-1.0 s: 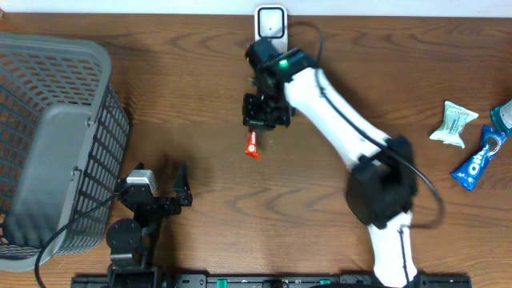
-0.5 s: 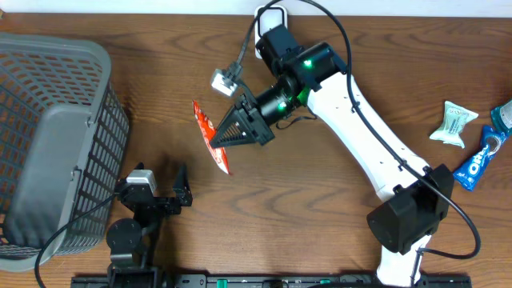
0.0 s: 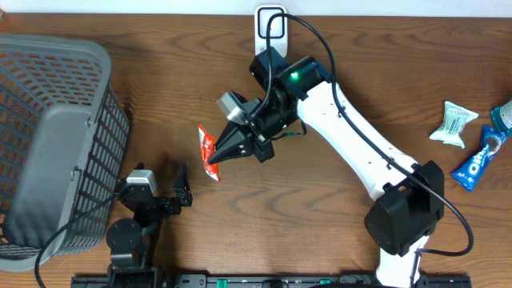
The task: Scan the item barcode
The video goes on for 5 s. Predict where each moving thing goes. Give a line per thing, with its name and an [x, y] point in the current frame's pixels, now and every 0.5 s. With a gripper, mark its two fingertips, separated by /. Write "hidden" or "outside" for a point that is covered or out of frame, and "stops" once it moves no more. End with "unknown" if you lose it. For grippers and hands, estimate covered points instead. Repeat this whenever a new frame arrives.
red stick sachet: [209, 152] [205, 150] [232, 70] [251, 37] [255, 32] [259, 37] [307, 62] [382, 91] [427, 108] [438, 112] [438, 112]
robot's right gripper: [209, 160]/[209, 160] [204, 152]/[204, 152] [224, 82]/[224, 82] [256, 29]/[256, 29] [254, 18]/[254, 18] [262, 36]/[262, 36] [301, 68]/[301, 68] [396, 84]/[396, 84] [429, 109]/[449, 115] [427, 73]/[470, 86] [484, 66]/outside

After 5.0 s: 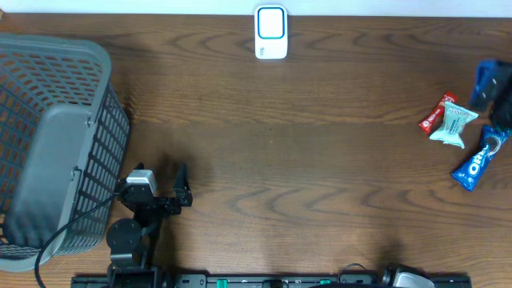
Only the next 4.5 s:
robot's right gripper: [484, 66]/outside [487, 123]/outside [431, 156]/[503, 158] [390, 154]/[442, 152] [377, 163]/[423, 163] stops

